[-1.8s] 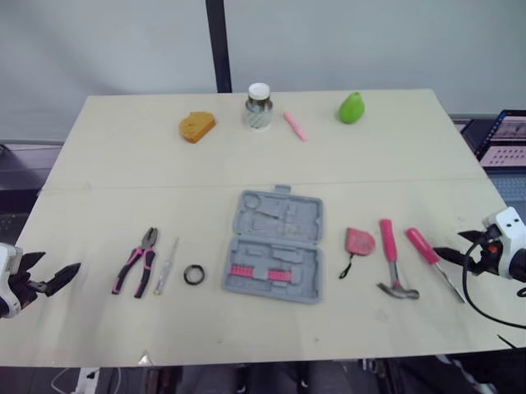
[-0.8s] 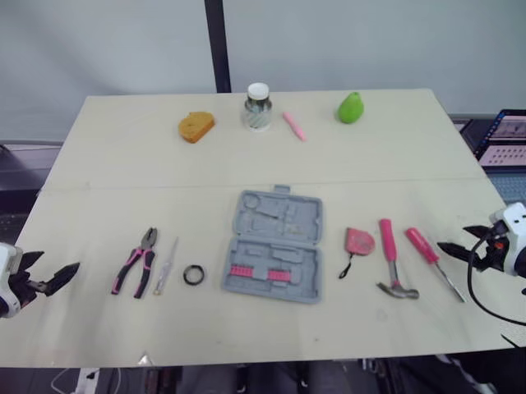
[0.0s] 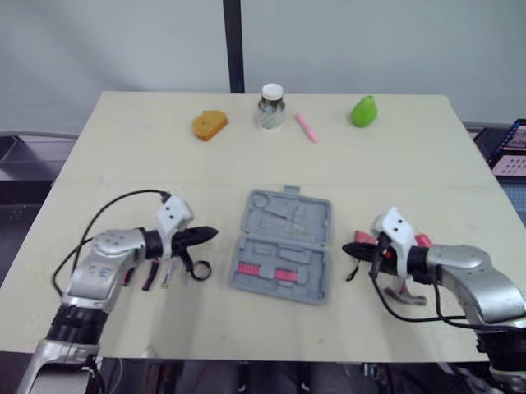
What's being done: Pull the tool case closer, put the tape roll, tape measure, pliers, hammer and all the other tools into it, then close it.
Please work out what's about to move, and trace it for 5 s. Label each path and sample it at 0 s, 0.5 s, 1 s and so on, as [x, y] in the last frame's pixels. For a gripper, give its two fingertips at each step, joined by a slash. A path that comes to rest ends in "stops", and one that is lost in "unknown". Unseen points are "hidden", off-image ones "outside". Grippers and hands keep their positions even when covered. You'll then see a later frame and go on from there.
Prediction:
grey plastic tool case: [282, 247] [282, 247] [282, 248] [281, 255] [278, 274] [276, 292] [275, 307] [275, 313] stops
left gripper: [216, 230]/[219, 232] [236, 231]/[238, 234] [242, 232]/[244, 234] [243, 240]/[245, 242] [238, 259]/[240, 261] [232, 278]/[236, 281] [229, 295]/[232, 298] [228, 302]/[231, 305] [227, 306]/[229, 309] [222, 305]/[225, 308] [166, 291]/[177, 296]
right gripper: [344, 245]/[342, 248] [330, 248]/[328, 250] [326, 246]/[323, 248] [324, 252]/[320, 254] [323, 269]/[320, 271] [323, 285]/[319, 288] [322, 299]/[319, 301] [322, 305]/[319, 307] [322, 309]/[319, 312] [326, 308]/[323, 310] [373, 284]/[365, 290]

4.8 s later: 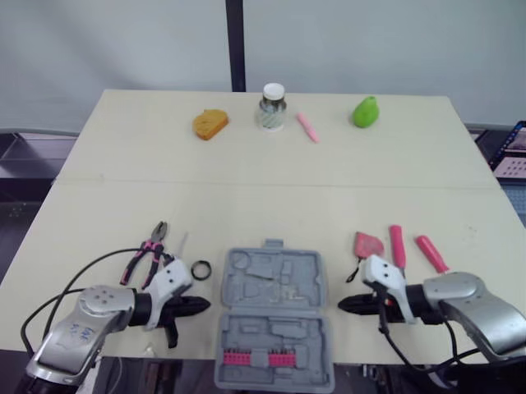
black tape roll: [201, 270] [199, 271] [198, 272] [194, 273] [194, 273] stops
left gripper: [208, 302]/[210, 305] [83, 268]/[111, 278] [25, 264]/[62, 268] [53, 258]/[86, 267] [130, 243]/[150, 266] [163, 255]/[175, 273] [196, 268]/[199, 280] [199, 273]/[202, 283] [198, 273]/[202, 283] [199, 273]/[202, 282] [200, 272]/[203, 278]
right gripper: [340, 303]/[337, 305] [438, 246]/[421, 260] [482, 239]/[455, 249] [454, 231]/[431, 246] [362, 212]/[352, 242] [326, 221]/[322, 258] [289, 231]/[292, 274] [285, 233]/[288, 277] [286, 237]/[288, 279] stops

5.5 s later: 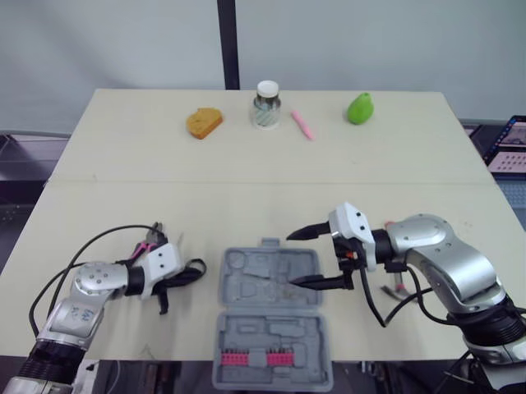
black tape roll: [196, 268] [214, 255] [237, 248] [238, 258] stops
left gripper: [201, 271]/[203, 273] [218, 259]/[221, 262] [241, 253]/[243, 256] [241, 261]/[243, 265] [242, 263]/[244, 266] [240, 263]/[242, 267] [240, 249]/[245, 270] [239, 245]/[248, 267] [240, 249]/[248, 264] stops
right gripper: [286, 239]/[288, 282] [294, 237]/[296, 280] [313, 232]/[312, 275] [322, 227]/[319, 271] [323, 223]/[319, 267] [323, 221]/[318, 264] [323, 220]/[317, 263] stops

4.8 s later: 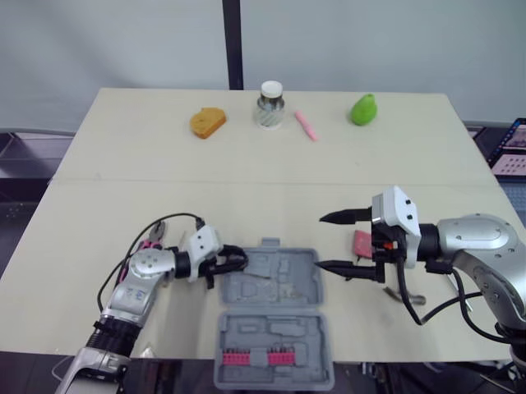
left gripper: [242, 250]/[247, 262] [242, 253]/[247, 264] [241, 252]/[246, 264] [240, 251]/[245, 263] [209, 226]/[215, 236] [54, 247]/[89, 261] [38, 255]/[75, 267] [131, 234]/[158, 258] [239, 229]/[251, 267] [272, 238]/[280, 280] [279, 238]/[287, 281]
right gripper: [319, 219]/[314, 263] [319, 219]/[314, 263] [320, 218]/[315, 261] [322, 216]/[316, 259] [344, 210]/[334, 246] [459, 240]/[435, 254] [479, 242]/[451, 254] [435, 244]/[410, 254] [384, 253]/[368, 259] [364, 261]/[353, 264] [351, 266]/[344, 268]

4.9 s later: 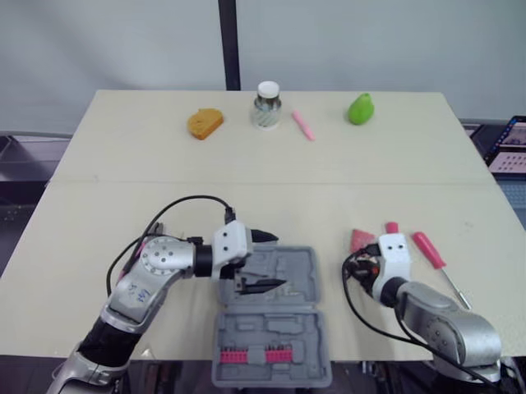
pink tape measure: [365, 244] [365, 244] [364, 244] [354, 273] [354, 285] [354, 298] [354, 306] stops
left gripper: [279, 238]/[287, 282] [282, 236]/[289, 279] [284, 238]/[290, 282] [275, 261]/[276, 305] [274, 265]/[274, 308] [273, 269]/[271, 312] [274, 273]/[271, 318] [277, 280]/[274, 328] [281, 282]/[277, 332] stops
right gripper: [352, 265]/[344, 268] [349, 269]/[345, 271] [350, 272]/[347, 273] [356, 309]/[352, 311] [354, 316]/[348, 319] [351, 323]/[345, 327] [352, 319]/[347, 331] [357, 300]/[359, 330] [357, 286]/[362, 326] [352, 285]/[357, 325] [350, 287]/[354, 326]

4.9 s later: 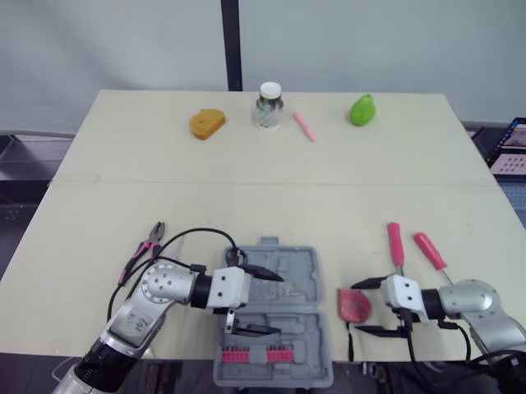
pink tape measure: [354, 306] [354, 305] [354, 301] [331, 273] [311, 261] [304, 263] [299, 263] stops
left gripper: [284, 280]/[281, 331] [284, 280]/[281, 331] [283, 279]/[280, 330] [254, 268]/[263, 312] [242, 258]/[256, 299] stops
right gripper: [350, 287]/[354, 327] [348, 287]/[351, 324] [349, 285]/[349, 318] [326, 257]/[329, 289] [307, 247]/[311, 277] [301, 250]/[304, 278] [297, 250]/[299, 277] [295, 249]/[297, 277] [293, 245]/[294, 274] [290, 245]/[289, 264] [290, 246]/[289, 265]

